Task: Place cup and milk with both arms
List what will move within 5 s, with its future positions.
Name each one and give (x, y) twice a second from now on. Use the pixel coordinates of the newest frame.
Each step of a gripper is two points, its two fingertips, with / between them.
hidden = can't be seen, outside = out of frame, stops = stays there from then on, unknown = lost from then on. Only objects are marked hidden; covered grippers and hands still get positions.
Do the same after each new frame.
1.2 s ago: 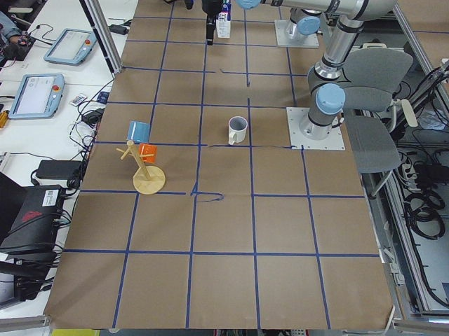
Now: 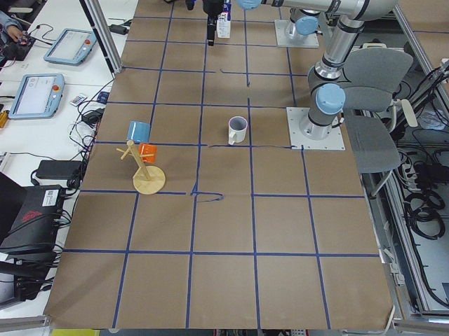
white mug: (238, 130) (238, 130) (238, 130) (238, 130) (238, 130) (238, 130) (238, 130) (238, 130) (235, 125) (228, 101) (221, 76)
right gripper: (211, 46)/(211, 43) (215, 47)/(215, 45) (217, 48)/(217, 45) (217, 51)/(217, 48) (223, 78)/(221, 75) (229, 105)/(226, 102) (234, 121)/(232, 116) (238, 124)/(239, 119) (235, 117)/(235, 114) (228, 93)/(228, 90) (221, 68)/(221, 65)

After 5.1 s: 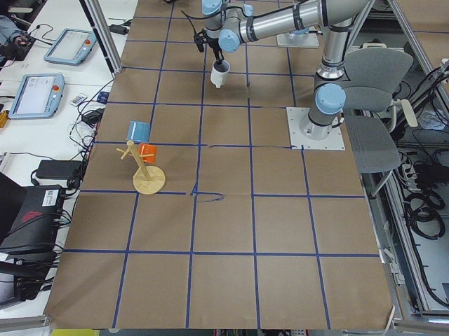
white mug: (220, 74) (217, 69) (214, 65) stops
blue and white milk carton: hidden hidden hidden hidden (209, 26) (207, 36) (206, 42) (206, 44) stops
right gripper: (220, 65)/(220, 62) (217, 61)/(217, 59) (214, 58)/(214, 55) (207, 54)/(207, 51) (202, 50)/(202, 47) (209, 45)/(209, 42) (213, 51)/(213, 48) stops
left gripper: (222, 6)/(222, 3) (220, 5)/(220, 2) (217, 5)/(217, 2) (212, 8)/(212, 5) (208, 13)/(208, 10) (206, 22)/(206, 19) (206, 29)/(206, 26) (205, 31)/(205, 28) (205, 32)/(205, 29) (205, 32)/(205, 29) (206, 28)/(206, 25)

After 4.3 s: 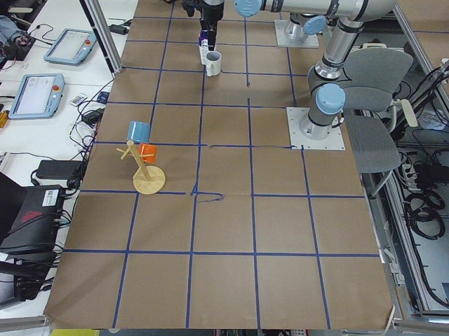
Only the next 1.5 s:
left gripper: (204, 33)/(204, 30) (205, 30)/(205, 26) (207, 26)/(207, 23) (208, 23)/(208, 20)

